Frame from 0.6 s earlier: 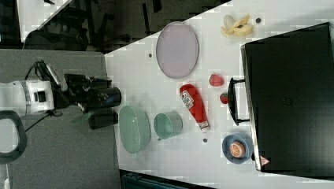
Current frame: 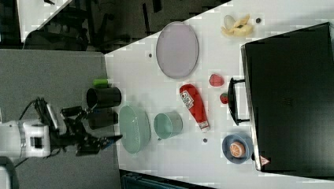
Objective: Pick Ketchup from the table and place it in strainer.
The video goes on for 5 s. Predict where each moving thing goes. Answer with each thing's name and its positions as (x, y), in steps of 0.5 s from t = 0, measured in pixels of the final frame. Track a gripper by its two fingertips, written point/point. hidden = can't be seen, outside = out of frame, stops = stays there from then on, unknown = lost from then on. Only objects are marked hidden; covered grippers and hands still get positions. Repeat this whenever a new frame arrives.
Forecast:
red ketchup bottle: (194, 105) (194, 105) (194, 105) (194, 106) (192, 107) (174, 111) (156, 116) (134, 120) (112, 124) (119, 127) (126, 129)
robot gripper: (98, 111)/(122, 136) (133, 106)/(150, 121) (168, 101)/(178, 106) (189, 97)/(194, 97) (195, 99)/(200, 100) (177, 104)/(182, 105) (160, 109)/(164, 110) (138, 114)/(142, 115) (116, 120)/(119, 121) (119, 121)/(122, 122) (121, 122)/(126, 123)

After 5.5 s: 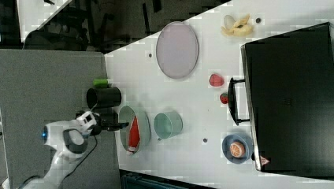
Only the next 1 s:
robot gripper: (124, 123)/(129, 124) (110, 112)/(115, 122) (96, 101)/(101, 120)

